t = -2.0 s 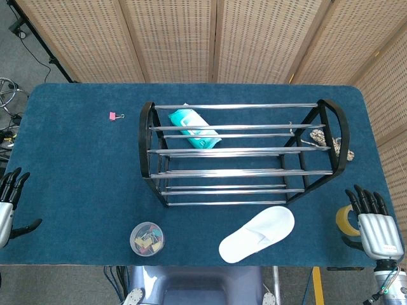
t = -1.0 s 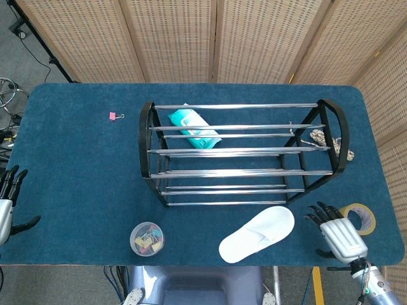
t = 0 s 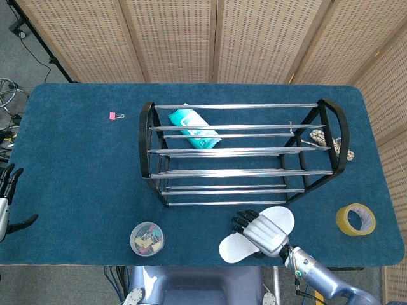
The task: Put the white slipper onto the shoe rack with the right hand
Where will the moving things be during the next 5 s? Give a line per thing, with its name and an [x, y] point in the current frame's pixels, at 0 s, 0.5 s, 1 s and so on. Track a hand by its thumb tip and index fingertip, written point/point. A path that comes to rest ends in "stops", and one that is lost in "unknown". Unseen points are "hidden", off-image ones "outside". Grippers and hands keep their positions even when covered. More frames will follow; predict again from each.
white slipper: [258, 234] [258, 234] [258, 234] [258, 234] [265, 243] [273, 247] stops
right robot hand: [255, 255]/[233, 230] [250, 248]/[230, 224] [249, 243]/[230, 218] [256, 241]/[239, 219] [267, 240]/[253, 224] [276, 240]/[260, 220] [279, 242]/[261, 226] [282, 244]/[269, 226] [280, 242]/[271, 228] [278, 241]/[269, 229] [277, 240]/[268, 229]

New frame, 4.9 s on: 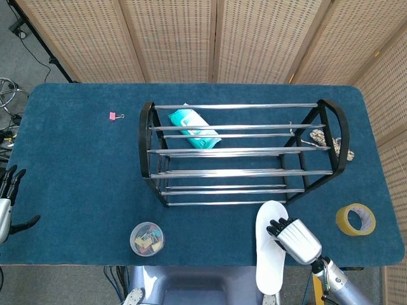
white slipper: [270, 247] [273, 245] [277, 245] [272, 239] [263, 227] [258, 217] [254, 205] [252, 192] [251, 175] [254, 165] [254, 163]
left robot hand: [39, 217]/[25, 170] [39, 216]/[24, 169] [37, 215]/[21, 169] [35, 215]/[18, 168] [33, 215]/[15, 168] [32, 215]/[14, 168] [32, 215]/[13, 167] [31, 214]/[11, 167] [29, 214]/[9, 166] stops
right robot hand: [276, 240]/[268, 229] [280, 241]/[271, 231] [281, 238]/[271, 228] [277, 234]/[267, 222] [271, 227]/[261, 216] [260, 210]/[251, 199] [250, 192]/[244, 181] [246, 178]/[242, 166] [248, 157]/[245, 147] [254, 150]/[251, 138] [256, 154]/[247, 129]

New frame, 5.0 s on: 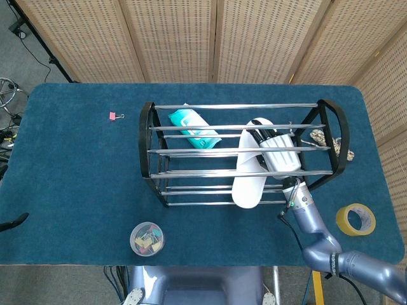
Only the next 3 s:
right robot hand: [256, 154]/[247, 129] [254, 154]/[245, 133] [254, 166]/[244, 147] [255, 180]/[243, 163] [256, 195]/[242, 181] [260, 218]/[249, 212] [289, 233]/[277, 226]

